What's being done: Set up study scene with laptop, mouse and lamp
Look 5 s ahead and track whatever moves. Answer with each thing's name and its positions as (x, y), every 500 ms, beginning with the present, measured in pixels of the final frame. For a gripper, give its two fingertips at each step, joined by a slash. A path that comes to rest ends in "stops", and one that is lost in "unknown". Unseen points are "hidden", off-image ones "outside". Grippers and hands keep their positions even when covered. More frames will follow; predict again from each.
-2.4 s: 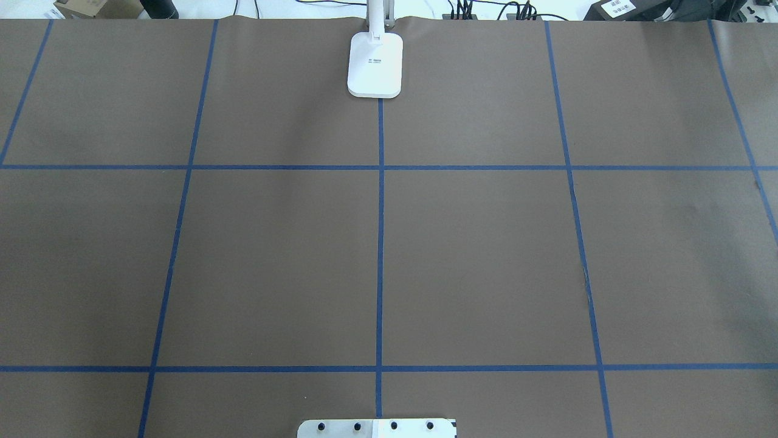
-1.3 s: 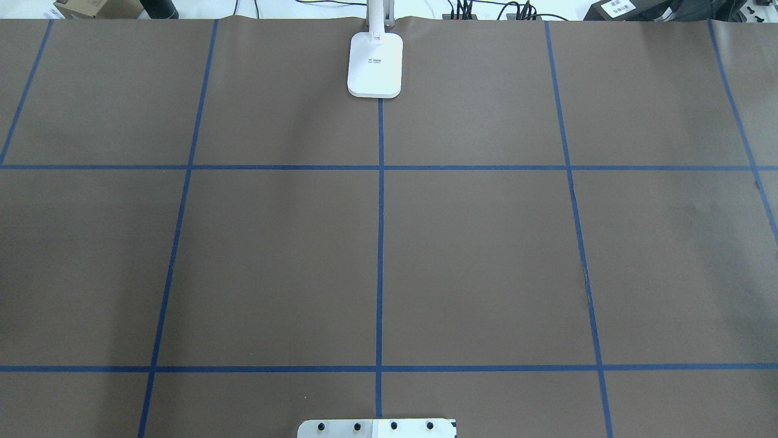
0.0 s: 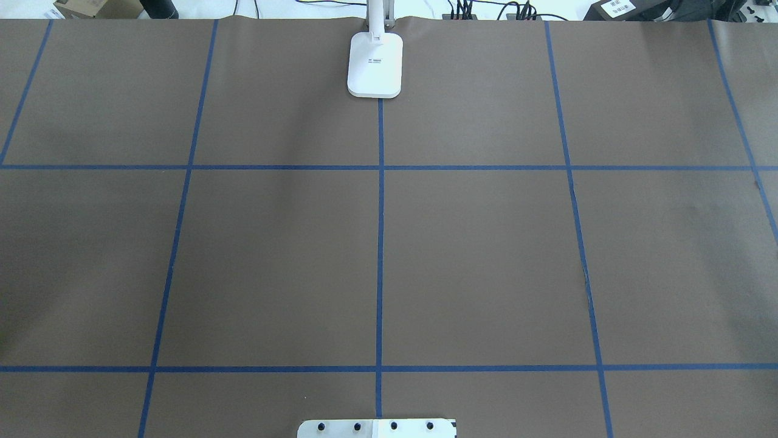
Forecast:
open grey laptop: hidden hidden (37, 226) (127, 219) (183, 234) (221, 234) (244, 225) (257, 222) (265, 222) (272, 222) (275, 222)
robot's left gripper: outside outside outside (44, 122)/(45, 120) (128, 144)/(129, 142) (184, 144)/(185, 143) (211, 128)/(212, 127) (230, 134)/(231, 133) (245, 126)/(246, 125) (255, 129)/(255, 128) (255, 133)/(256, 131)

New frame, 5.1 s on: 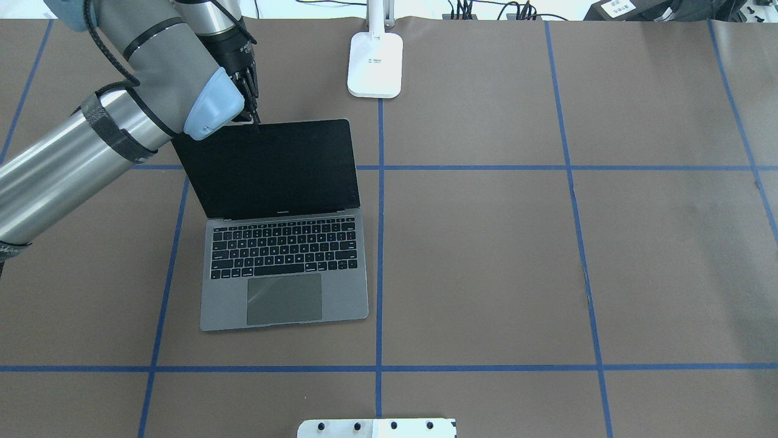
robot's left gripper: (255, 135)/(257, 129) (249, 143)/(260, 109) (219, 126)/(234, 86) (152, 139)/(179, 95) (118, 150)/(162, 110) (113, 145)/(162, 105) (113, 141)/(162, 102) (115, 139)/(165, 100) (117, 141)/(167, 102) (122, 147)/(172, 110) (123, 147)/(173, 111)

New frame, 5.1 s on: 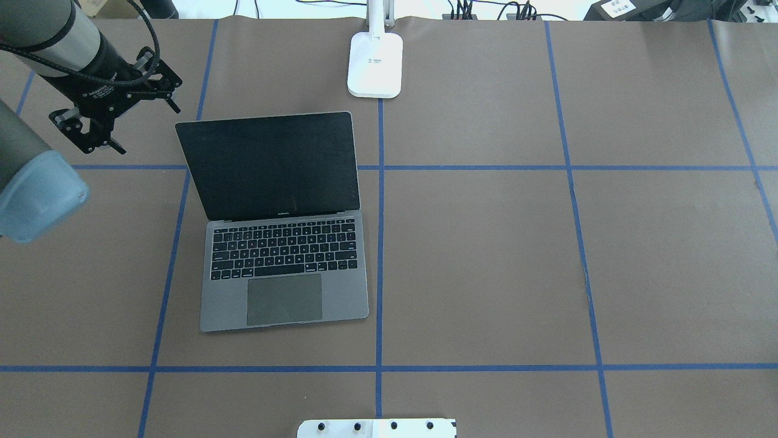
robot's left gripper: (123, 147)/(174, 110) (125, 146)/(175, 109) (130, 149)/(181, 113) (137, 153)/(187, 118) (138, 154)/(189, 119) (139, 156)/(190, 121) (137, 156)/(187, 121) (119, 155)/(175, 129) (51, 163)/(115, 155) outside/(51, 166) outside
robot's right gripper: outside outside outside outside outside outside outside outside outside (709, 230)/(709, 230) (611, 244)/(611, 244)

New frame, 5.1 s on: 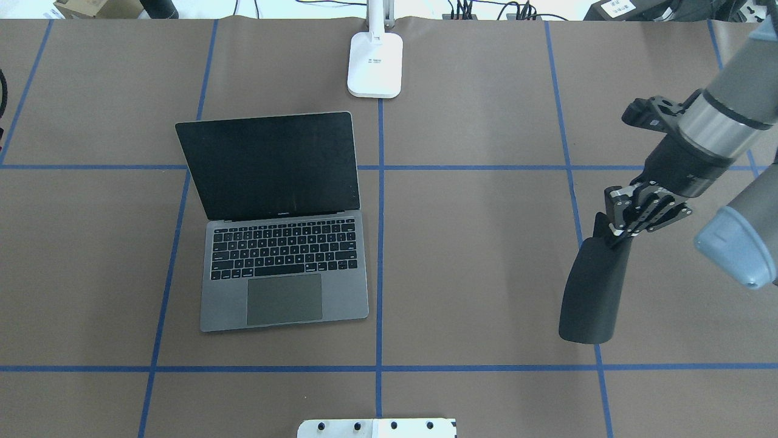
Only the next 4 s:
black mouse pad: (594, 286) (521, 288) (484, 275) (458, 262) (448, 257) (450, 258) (452, 260) stops
robot's right gripper: (598, 245)/(598, 245) (523, 250)/(523, 250) (473, 236)/(473, 236) (439, 219)/(439, 219) (425, 215)/(425, 215) (421, 221)/(421, 221) (423, 222)/(423, 222) (414, 215)/(437, 217) (418, 182)/(460, 188)

